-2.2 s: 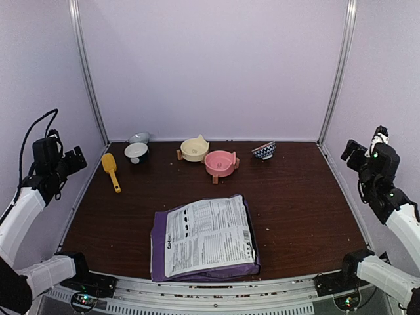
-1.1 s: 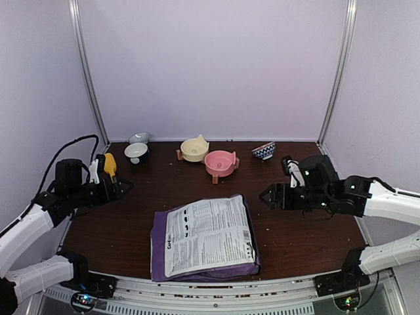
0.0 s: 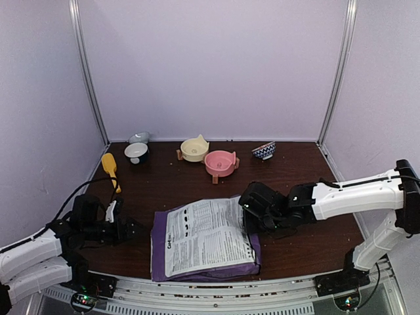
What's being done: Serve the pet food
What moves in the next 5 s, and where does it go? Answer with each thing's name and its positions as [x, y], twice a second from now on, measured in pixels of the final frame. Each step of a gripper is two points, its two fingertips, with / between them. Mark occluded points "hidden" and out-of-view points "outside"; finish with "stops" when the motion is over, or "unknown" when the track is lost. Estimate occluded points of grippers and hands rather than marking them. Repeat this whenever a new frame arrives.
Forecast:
purple pet food bag: [205, 240] [206, 240] [209, 239] [203, 215] [185, 194] [163, 184] [204, 194] [209, 197] [213, 202] stops
robot's left gripper: [134, 235]/[147, 229] [148, 244]/[157, 238] [163, 241]/[163, 241] [164, 212]/[164, 212] [157, 151]/[158, 151] [174, 148]/[175, 148] [186, 157]/[186, 157] [203, 161]/[204, 161] [195, 140]/[203, 140] [176, 150]/[192, 150] [172, 154]/[190, 154]
robot's right gripper: [245, 222]/[252, 222] [245, 223]/[250, 223] [249, 222]/[251, 222] [251, 202]/[253, 203] [263, 164]/[283, 170] [262, 155]/[283, 161] [262, 162]/[282, 168] [260, 163]/[280, 170] [270, 155]/[286, 164] [231, 142]/[250, 150] [212, 153]/[223, 154]

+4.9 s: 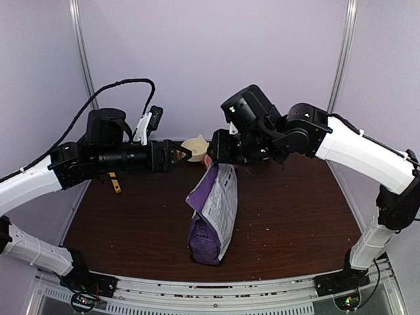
purple pet food bag: [213, 202] [214, 200] stops
robot's left gripper: [172, 154]/[190, 154] [167, 152]/[186, 151] [167, 160]/[185, 158] [171, 161]/[189, 159] [171, 162]/[189, 160] [171, 162]/[189, 160] [171, 162]/[190, 160] [171, 162]/[190, 160] [172, 160]/[190, 157] [177, 154]/[193, 149] [186, 156]/[201, 151]
robot's right gripper: [209, 151]/[224, 153] [213, 148]/[215, 148] [206, 138]/[220, 140] [218, 136]/[228, 138] [213, 153]/[219, 153] [215, 153]/[220, 153] [216, 151]/[222, 152] [218, 152]/[221, 153] [208, 159]/[209, 159] [203, 163]/[204, 163] [208, 160]/[208, 160]

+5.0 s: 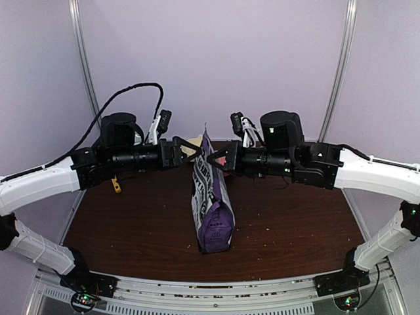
purple pet food bag: [212, 197] [212, 197] [212, 197] [214, 197] [215, 197] [214, 197] [214, 197] [215, 196] [215, 196] [215, 196] [217, 188]
robot's left gripper: [186, 156]/[201, 151] [192, 157]/[206, 152] [194, 158]/[207, 153] [202, 159]/[210, 155] [211, 155]/[211, 155] [211, 154]/[211, 153] [210, 154]/[211, 154] [212, 154]/[215, 153] [214, 155]/[217, 154] [215, 154]/[215, 154] [183, 148]/[183, 148]
robot's right gripper: [208, 160]/[208, 160] [209, 159]/[209, 159] [209, 160]/[210, 160] [211, 163]/[212, 163] [215, 161]/[216, 161] [219, 141]/[229, 143] [217, 150]/[220, 150] [217, 151]/[218, 151] [218, 151]/[219, 151] [219, 151]/[220, 151] [252, 149]/[253, 149]

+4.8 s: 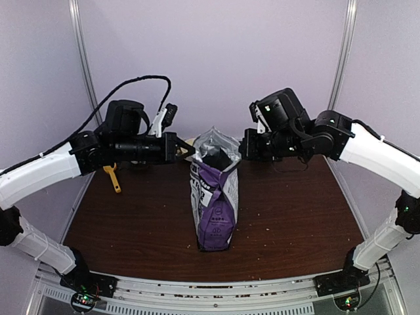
purple pet food bag: [215, 188] [222, 186] stops
yellow scoop: [111, 169] [111, 169] [111, 169] [111, 169] [111, 169] [111, 169] [111, 169] [113, 168] [115, 167] [113, 171] [134, 157]
robot's left gripper: [192, 150]/[192, 150] [183, 151]/[183, 151] [158, 136]/[175, 135] [115, 160]/[134, 153] [105, 180]/[123, 172] [110, 182]/[122, 177] [113, 185]/[120, 181] [114, 183]/[119, 181] [114, 181]/[118, 180] [112, 185]/[116, 184] [125, 176]/[129, 177]
robot's right gripper: [242, 148]/[243, 148] [254, 149]/[255, 149] [256, 133]/[278, 137] [265, 144]/[287, 148] [281, 149]/[302, 156] [287, 148]/[307, 157] [283, 151]/[302, 160] [283, 151]/[302, 160] [284, 151]/[303, 159] [287, 148]/[305, 157] [273, 137]/[290, 144]

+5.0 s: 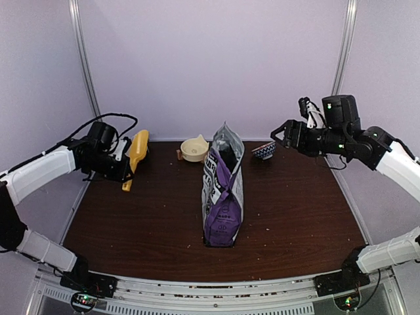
yellow scoop: [136, 156] [178, 141] [192, 147] [200, 151] [200, 151] [200, 152] [198, 150] [211, 132] [208, 129] [202, 130] [199, 132]
robot's left gripper: [128, 176]/[132, 176] [154, 162]/[158, 167] [157, 160]/[160, 168] [161, 162]/[163, 170] [161, 161]/[163, 169] [161, 161]/[163, 169] [156, 146]/[167, 176] [139, 127]/[152, 130] [158, 131]/[161, 125] [161, 140]/[166, 135] [166, 138]/[167, 135]
robot's right gripper: [271, 135]/[288, 142] [232, 126]/[249, 131] [223, 130]/[235, 134] [222, 137]/[228, 138] [221, 143]/[225, 144] [222, 144]/[224, 145] [224, 142]/[225, 142] [242, 129]/[243, 130] [241, 124]/[242, 124] [233, 127]/[233, 128] [230, 129]/[231, 130]

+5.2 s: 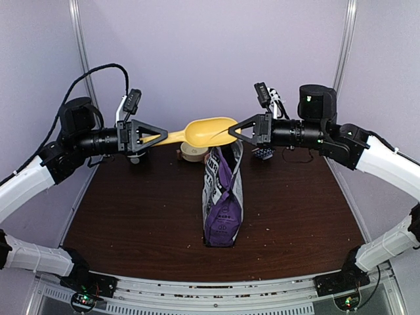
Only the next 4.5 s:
purple pet food bag: [223, 186] [223, 186] [223, 186] [223, 186] [223, 187] [226, 186] [267, 175] [281, 191] [261, 203] [258, 200]
yellow scoop: [198, 133] [198, 133] [197, 135] [196, 137] [184, 129] [169, 120] [167, 122] [167, 137] [180, 180] [203, 193]
robot's left gripper: [167, 137]/[167, 134] [167, 139]/[167, 135] [169, 140]/[169, 138] [169, 140]/[168, 139] [153, 127]/[153, 125] [145, 127]/[146, 124] [143, 128]/[144, 126] [144, 142]/[145, 140] [155, 183]/[157, 182] [180, 192]/[183, 192]
robot's right gripper: [230, 131]/[231, 131] [230, 130]/[231, 131] [228, 133]/[229, 133] [228, 135]/[229, 136] [240, 128]/[254, 132] [232, 146]/[236, 146] [289, 129]/[290, 129] [248, 178]/[249, 178] [223, 191]/[224, 192] [220, 189]/[221, 189]

